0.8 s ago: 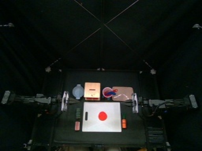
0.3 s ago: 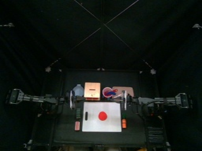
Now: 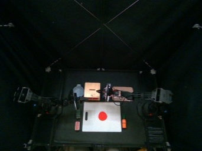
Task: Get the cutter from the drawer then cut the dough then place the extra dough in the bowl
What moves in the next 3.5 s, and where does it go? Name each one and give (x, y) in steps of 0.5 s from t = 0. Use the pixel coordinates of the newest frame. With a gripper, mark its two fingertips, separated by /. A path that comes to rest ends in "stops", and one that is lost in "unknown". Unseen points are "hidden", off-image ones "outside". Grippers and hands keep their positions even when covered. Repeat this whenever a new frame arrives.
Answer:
wooden drawer with red front: (92, 93) (92, 93) (92, 93) (92, 93) (92, 93) (92, 94) (92, 97) (92, 101)
left gripper: (88, 99)/(88, 98) (90, 100)/(89, 99) (92, 101)/(90, 99) (93, 101)/(90, 100) (93, 101)/(91, 100) (93, 101)/(92, 101) (93, 104)/(93, 104) (94, 108)/(93, 107)
right gripper: (96, 91)/(96, 91) (89, 91)/(89, 90) stops

